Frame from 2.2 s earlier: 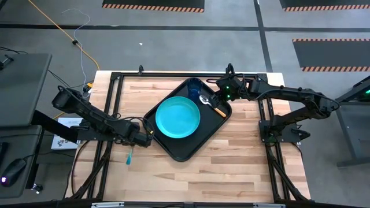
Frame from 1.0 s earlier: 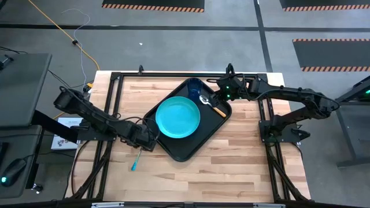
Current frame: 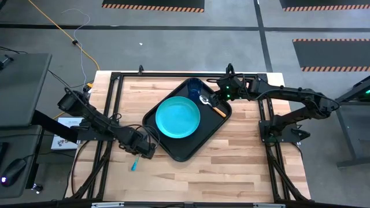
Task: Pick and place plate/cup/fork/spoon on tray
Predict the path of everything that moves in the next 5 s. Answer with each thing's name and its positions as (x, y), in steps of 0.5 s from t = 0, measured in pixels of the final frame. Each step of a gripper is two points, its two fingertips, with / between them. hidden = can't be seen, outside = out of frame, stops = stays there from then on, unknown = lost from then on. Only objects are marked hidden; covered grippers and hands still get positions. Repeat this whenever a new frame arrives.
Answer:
blue-handled fork: (138, 158) (138, 158) (138, 158) (138, 158) (138, 157) (136, 155) (152, 132) (168, 109) (185, 96) (187, 95) (188, 95)
robot's left gripper: (136, 152)/(144, 155) (136, 151)/(142, 153) (138, 151)/(140, 152) (139, 151)/(139, 151) (139, 151)/(139, 151) (138, 150)/(138, 150) (151, 141)/(152, 141) (169, 106)/(169, 106) (188, 97)/(188, 97) stops
robot's right gripper: (210, 96)/(215, 93) (210, 96)/(215, 93) (210, 96)/(215, 93) (210, 96)/(215, 93) (210, 96)/(215, 93) (210, 96)/(215, 93) (209, 95)/(214, 92) (202, 91)/(207, 89) (194, 81)/(197, 78) (191, 88)/(195, 84) (190, 86)/(194, 83)

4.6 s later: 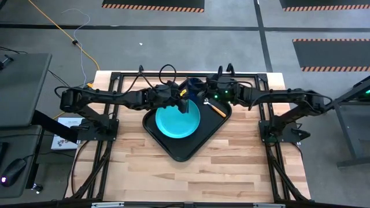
blue-handled fork: (187, 95) (188, 95) (190, 96) (191, 96) (193, 98) (200, 104) (207, 110) (211, 115) stops
robot's left gripper: (189, 96)/(189, 96) (189, 97)/(189, 98) (190, 100)/(190, 100) (190, 100)/(191, 100) (185, 98)/(188, 101) (168, 80)/(173, 84) (164, 75)/(168, 80) stops
robot's right gripper: (190, 89)/(194, 85) (190, 86)/(195, 82) (190, 85)/(194, 82) (192, 83)/(193, 83) (198, 84)/(198, 84) (207, 100)/(207, 100) (202, 103)/(202, 103) (201, 103)/(201, 103) (203, 102)/(203, 102) (203, 103)/(203, 101) (213, 108)/(213, 106)

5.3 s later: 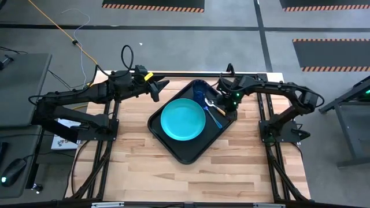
robot's left gripper: (165, 76)/(169, 80) (165, 76)/(169, 81) (165, 77)/(169, 81) (166, 77)/(170, 82) (166, 77)/(170, 82) (166, 77)/(170, 82) (166, 77)/(170, 82) (166, 77)/(170, 82) (166, 77)/(170, 82) (166, 77)/(170, 82) (169, 88)/(169, 89)
robot's right gripper: (226, 115)/(226, 113) (223, 124)/(223, 124) (208, 108)/(208, 108) (207, 104)/(207, 104) stops

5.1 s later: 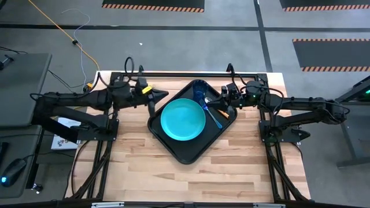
robot's left gripper: (169, 92)/(169, 92) (151, 94)/(151, 94) (149, 102)/(149, 102) (142, 107)/(142, 107) (146, 117)/(146, 117) stops
robot's right gripper: (208, 105)/(208, 105) (208, 109)/(208, 109) (209, 110)/(209, 110) (209, 110)/(209, 110) (209, 110)/(209, 110) (215, 117)/(215, 117) (237, 127)/(237, 127) (238, 121)/(238, 121) (232, 127)/(232, 127) stops

